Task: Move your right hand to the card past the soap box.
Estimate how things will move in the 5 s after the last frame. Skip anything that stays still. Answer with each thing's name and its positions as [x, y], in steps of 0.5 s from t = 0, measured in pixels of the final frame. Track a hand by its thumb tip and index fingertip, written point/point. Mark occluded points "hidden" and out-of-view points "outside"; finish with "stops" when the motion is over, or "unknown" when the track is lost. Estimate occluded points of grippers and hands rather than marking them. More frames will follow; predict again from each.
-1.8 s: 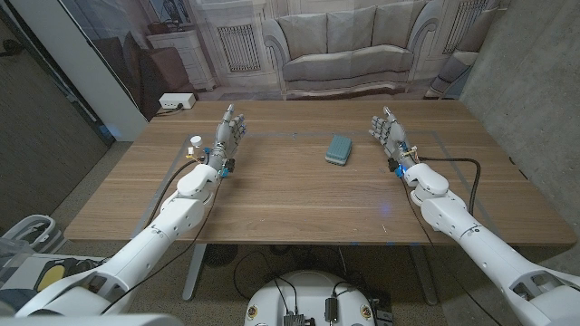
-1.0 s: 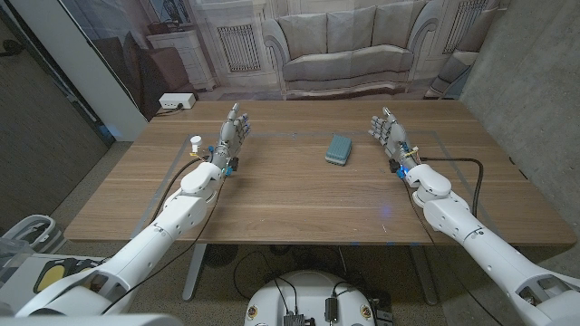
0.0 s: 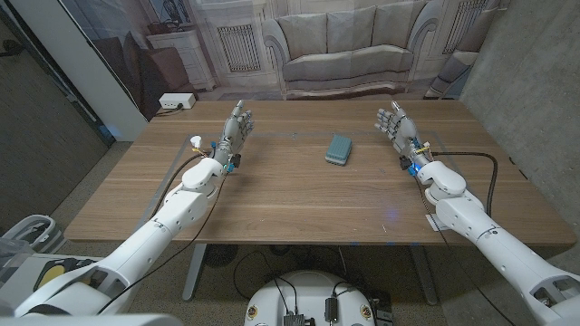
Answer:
left robot hand: [241, 101]/[250, 111] [243, 99]/[252, 110] [245, 98]/[253, 109] [248, 97]/[255, 108] [250, 97]/[257, 108] [251, 98]/[258, 108] [252, 100]/[259, 110] [253, 101]/[260, 110] [254, 99]/[261, 109] stops
right robot hand: [393, 102]/[380, 110] [400, 102]/[386, 109] [407, 102]/[392, 108] [416, 102]/[399, 107] [424, 103]/[406, 108] [431, 107]/[410, 110] [437, 111]/[414, 114] [442, 115]/[419, 117] [448, 118]/[425, 119] [455, 122]/[430, 122] [458, 127]/[433, 128]

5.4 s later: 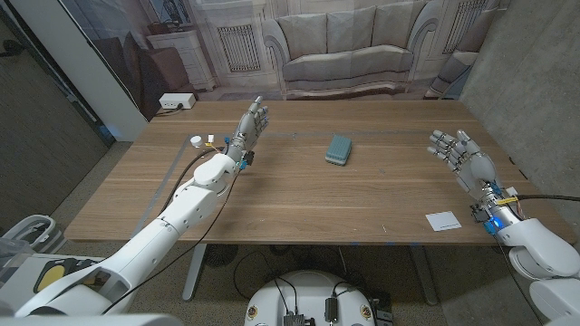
right robot hand: [460, 132]/[435, 132] [463, 138]/[438, 138] [468, 143]/[442, 142] [470, 150]/[445, 148] [471, 155]/[447, 153] [468, 160]/[446, 157] [462, 164]/[447, 159] [455, 168]/[450, 159] [452, 171]/[450, 161] [450, 175]/[449, 162] [446, 179]/[447, 163]

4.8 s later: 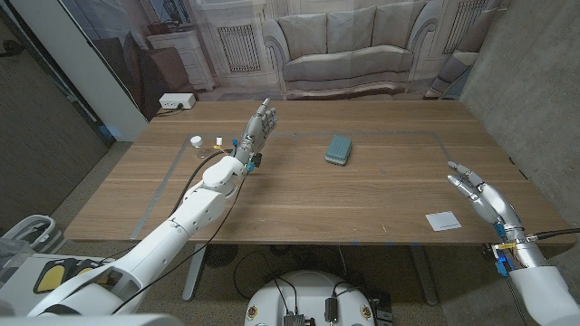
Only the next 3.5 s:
right robot hand: [449, 177]/[449, 163] [441, 181]/[444, 164] [434, 185]/[439, 165] [427, 188]/[434, 167] [425, 194]/[433, 170] [422, 198]/[431, 174] [419, 204]/[428, 181] [416, 212]/[426, 189]

